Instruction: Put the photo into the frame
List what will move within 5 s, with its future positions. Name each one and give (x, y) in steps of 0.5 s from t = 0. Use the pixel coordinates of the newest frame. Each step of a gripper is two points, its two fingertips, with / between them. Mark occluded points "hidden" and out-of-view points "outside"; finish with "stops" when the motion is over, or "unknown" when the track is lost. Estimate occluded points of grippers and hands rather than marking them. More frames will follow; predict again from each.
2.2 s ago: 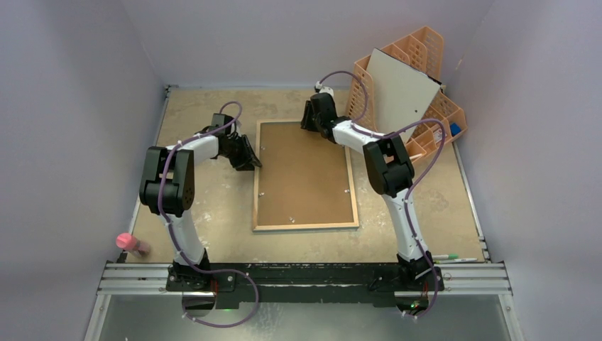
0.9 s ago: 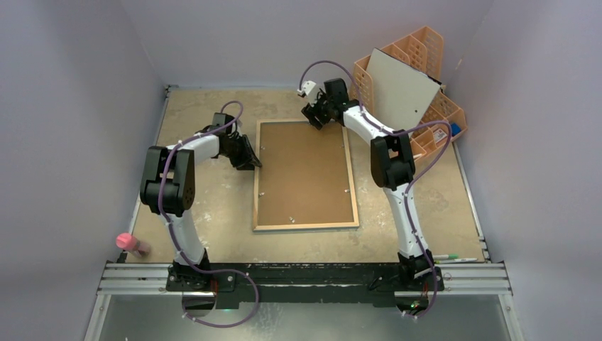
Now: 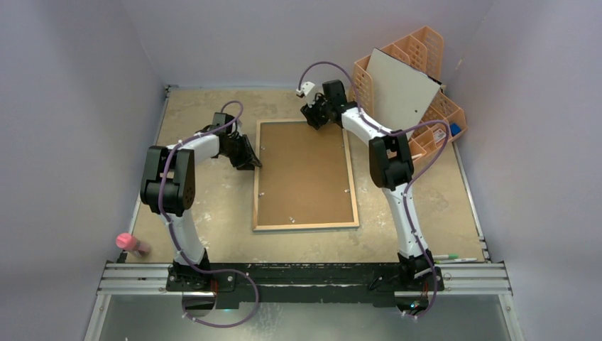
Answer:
robot's right gripper: (310, 123)/(316, 114) (310, 120)/(312, 118) (310, 118)/(321, 110) (314, 129)/(324, 129) (287, 206)/(295, 204) (285, 214)/(291, 212) (282, 221)/(288, 219) (281, 214)/(288, 211) (283, 218)/(291, 215) (282, 224)/(288, 220) (284, 228)/(290, 224)

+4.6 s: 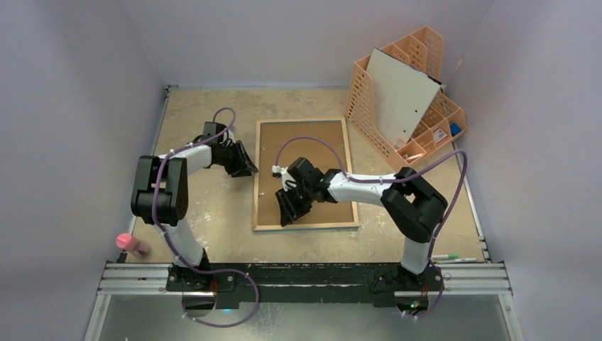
blue wooden picture frame with photo: (304, 173) (304, 173) (304, 173) (304, 173) (304, 173) (304, 173) (304, 173) (301, 170) (295, 165) (289, 161) (283, 155)
robot's left gripper: (251, 174)/(257, 170) (251, 174)/(257, 170) (246, 176)/(254, 172) (240, 180)/(249, 175) (226, 183)/(236, 177) (225, 188)/(235, 182) (225, 190)/(235, 184) (241, 193)/(251, 185) (253, 186)/(260, 179) (259, 181)/(261, 178) (252, 168)/(255, 164)
robot's right gripper: (282, 225)/(288, 221) (284, 227)/(290, 223) (269, 190)/(280, 187) (274, 182)/(285, 180) (260, 173)/(270, 172) (254, 171)/(264, 170) (257, 173)/(259, 172) (256, 175)/(257, 175) (249, 158)/(250, 158) (246, 156)/(249, 156) (273, 105)/(290, 109)

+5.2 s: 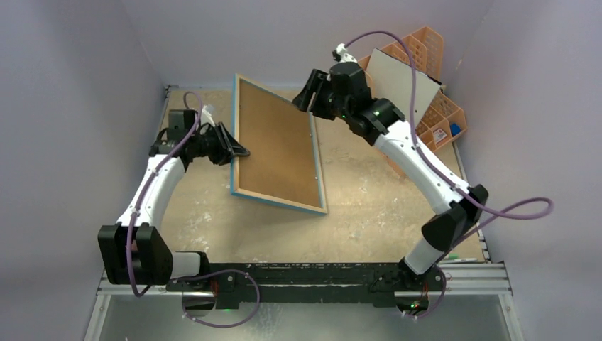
blue wooden picture frame with photo: (276, 148) (236, 135) (218, 134) (220, 130) (229, 128) (236, 125) (241, 125) (247, 129) (259, 137) (271, 145) (280, 159)
robot's left gripper: (244, 155)/(249, 152) (213, 123)/(219, 121) (197, 121)/(205, 119) (204, 118)/(211, 117) (217, 118)/(225, 117) (230, 114)/(246, 114) (237, 115)/(251, 114) (238, 114)/(252, 114) (245, 120)/(257, 122) (222, 123)/(236, 119) (224, 159)/(239, 153)
robot's right gripper: (294, 101)/(310, 105) (307, 127)/(322, 129) (300, 131)/(317, 133) (285, 128)/(296, 130) (273, 114)/(288, 118) (251, 110)/(268, 114) (246, 108)/(260, 115) (245, 103)/(258, 112) (250, 106)/(260, 112) (286, 130)/(294, 133) (313, 165)/(318, 167)

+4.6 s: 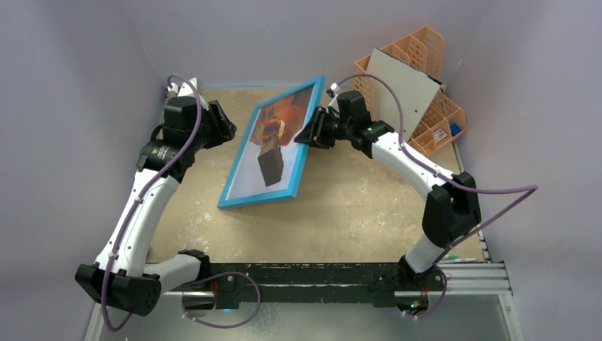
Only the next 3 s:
blue wooden picture frame with photo: (274, 147) (281, 162) (286, 171) stops
robot's left gripper: (220, 132)/(235, 127) (222, 161)/(237, 154) (222, 172)/(236, 164) (227, 173)/(242, 166) (235, 179)/(247, 172) (216, 190)/(233, 181) (190, 146)/(213, 135)
robot's right gripper: (295, 140)/(302, 143) (316, 171)/(321, 173) (316, 180)/(329, 183) (327, 169)/(345, 174) (321, 166)/(333, 170) (325, 149)/(342, 154) (381, 130)/(406, 143)

